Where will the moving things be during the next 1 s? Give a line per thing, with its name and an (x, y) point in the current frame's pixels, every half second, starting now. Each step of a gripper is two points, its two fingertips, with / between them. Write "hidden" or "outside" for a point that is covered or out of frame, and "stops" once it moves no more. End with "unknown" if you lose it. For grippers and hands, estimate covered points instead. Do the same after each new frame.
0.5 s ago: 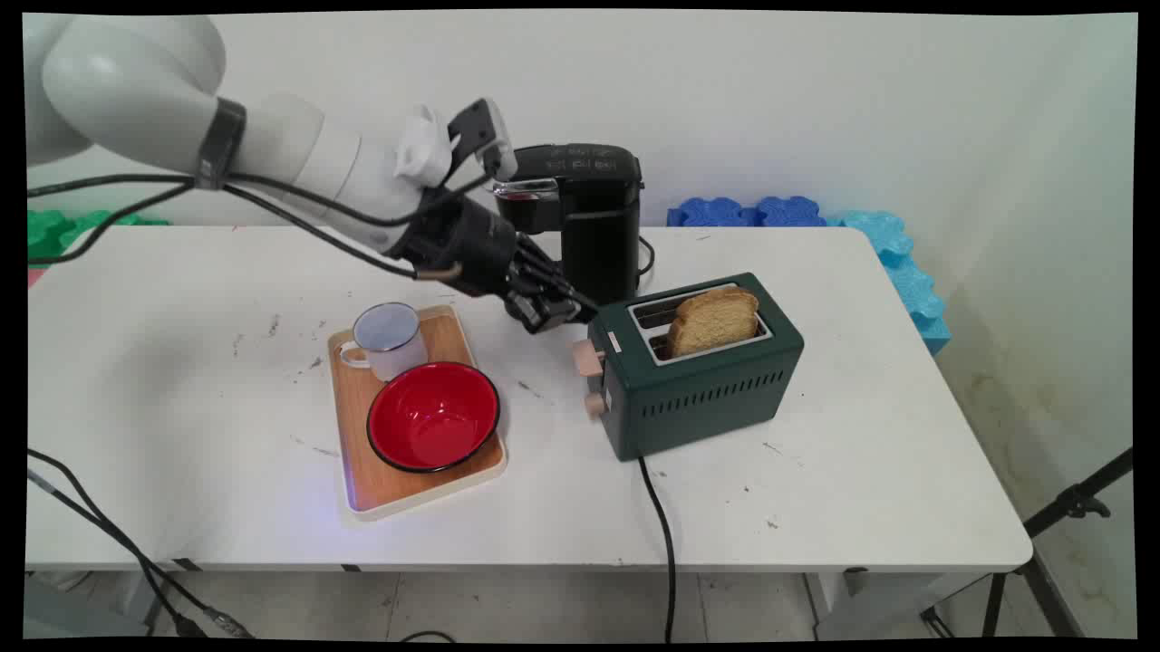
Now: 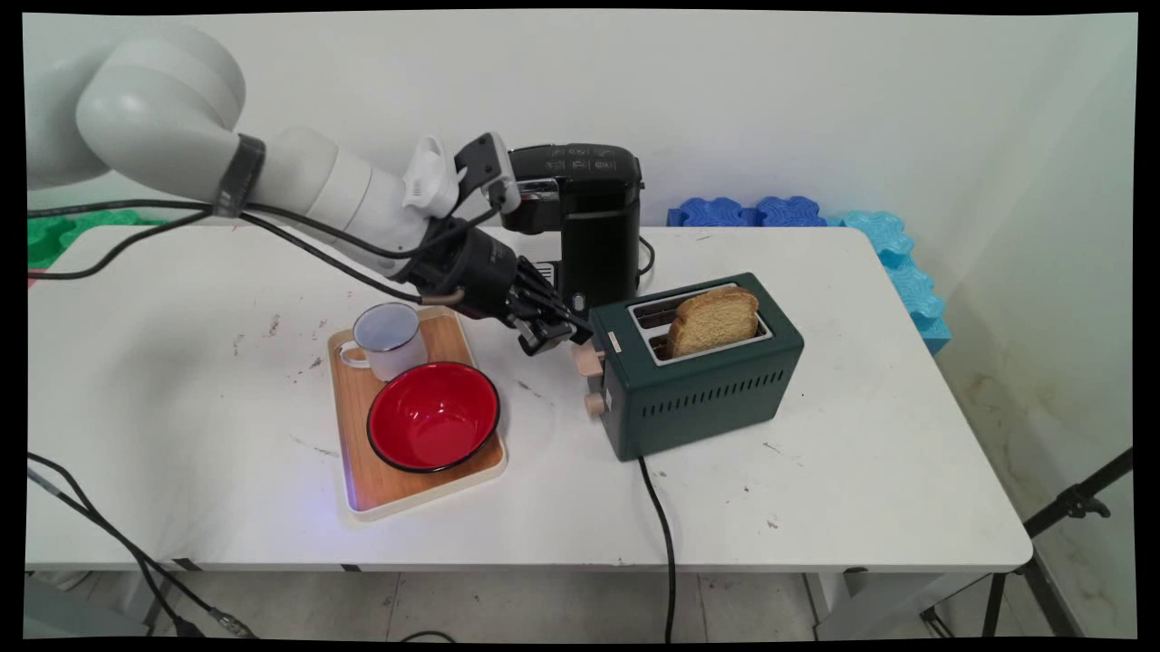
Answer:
black robot gripper: (582, 340)/(589, 331) (589, 357)/(597, 348) (593, 368)/(600, 359)

